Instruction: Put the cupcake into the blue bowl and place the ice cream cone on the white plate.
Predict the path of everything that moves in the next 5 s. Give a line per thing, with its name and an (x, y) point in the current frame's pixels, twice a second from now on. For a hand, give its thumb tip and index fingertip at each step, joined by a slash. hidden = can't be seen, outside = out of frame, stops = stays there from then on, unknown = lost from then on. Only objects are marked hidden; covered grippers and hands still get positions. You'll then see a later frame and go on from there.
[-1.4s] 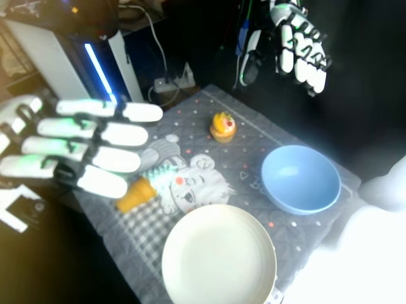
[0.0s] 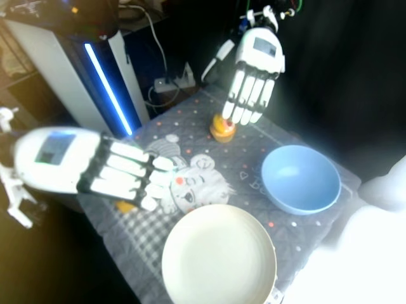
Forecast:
cupcake with fruit topping: (223, 127) (223, 127) (223, 127) hidden hidden hidden (244, 99) (268, 92) (307, 108) (331, 151) (318, 163)
mint ice cream cone: (147, 189) (147, 189) (147, 189) (147, 189) (147, 188) (148, 186) (147, 176) (171, 175) (217, 213) (231, 244) (222, 245)
left robot hand: (130, 158)/(173, 165) (135, 163)/(176, 170) (139, 168)/(178, 175) (141, 172)/(174, 180) (141, 177)/(166, 185) (139, 179)/(158, 187) (133, 172)/(152, 180) (153, 171)/(175, 177) (195, 200)/(239, 225) (221, 229)/(259, 257) (213, 230)/(244, 254)
right robot hand: (203, 80)/(225, 118) (201, 87)/(221, 127) (200, 94)/(217, 135) (203, 100)/(216, 136) (209, 106)/(217, 131) (216, 108)/(220, 124) (225, 97)/(229, 110) (247, 91)/(257, 99) (281, 110)/(306, 117) (306, 155)/(332, 166) (294, 165)/(318, 180)

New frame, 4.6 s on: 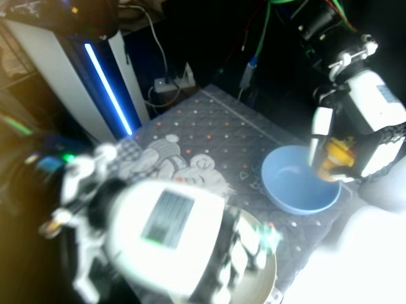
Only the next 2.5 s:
cupcake with fruit topping: (335, 160) (313, 164) (303, 158) (302, 177) (292, 179) (294, 177)
mint ice cream cone: (232, 248) (219, 244) (199, 234) (195, 250) (194, 281) (200, 291)
left robot hand: (225, 234)/(260, 261) (209, 229)/(240, 252) (188, 217)/(219, 233) (181, 211)/(237, 222) (181, 206)/(247, 213) (181, 206)/(247, 213)
right robot hand: (311, 164)/(336, 177) (290, 165)/(314, 181) (280, 152)/(306, 171) (273, 151)/(319, 190) (264, 148)/(324, 193) (267, 147)/(327, 190)

